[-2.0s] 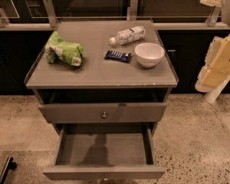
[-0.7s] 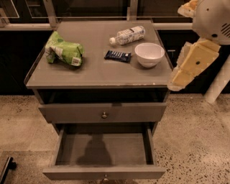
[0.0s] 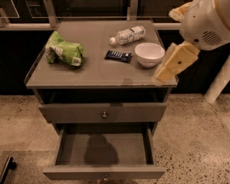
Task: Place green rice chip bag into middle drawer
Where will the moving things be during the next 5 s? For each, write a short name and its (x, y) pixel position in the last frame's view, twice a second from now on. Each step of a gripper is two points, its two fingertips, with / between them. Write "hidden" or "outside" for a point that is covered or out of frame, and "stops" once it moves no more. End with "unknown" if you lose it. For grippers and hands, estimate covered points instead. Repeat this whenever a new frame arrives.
robot gripper: (155, 82)/(170, 14) (133, 68)/(150, 13) (115, 59)/(131, 11) (111, 60)/(127, 14) (107, 61)/(124, 17) (100, 61)/(115, 22) (93, 62)/(107, 26) (85, 64)/(97, 30) (77, 65)/(88, 32) (73, 66)/(84, 33) (71, 66)/(81, 34)

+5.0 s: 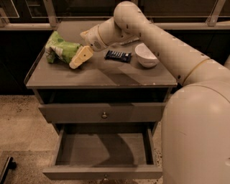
green rice chip bag: (64, 51) (64, 51) (64, 51) (59, 52) (59, 52) (60, 52) (63, 55) (77, 62) (87, 73) (95, 86) (96, 95)
robot gripper: (71, 66)/(81, 34) (69, 66)/(78, 36) (68, 65)/(76, 39) (67, 61)/(72, 44) (67, 60)/(72, 45) (68, 60)/(72, 46) (72, 61)/(75, 48) (83, 65)/(87, 50) (91, 76)/(96, 61) (97, 92)/(103, 76) (98, 101)/(104, 86)

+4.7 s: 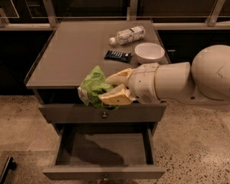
green rice chip bag: (97, 90) (96, 97) (95, 115) (96, 139) (97, 149) (99, 152) (101, 153) (101, 155) (102, 155) (105, 155) (111, 154)
robot gripper: (100, 97)/(106, 81) (97, 104)/(104, 88) (98, 119)/(103, 106) (99, 139)/(104, 130) (100, 146)/(103, 141) (100, 147)/(102, 143) (99, 146)/(101, 143) (100, 148)/(102, 144) (99, 148)/(102, 144) (96, 152)/(106, 142) (88, 161)/(118, 136)

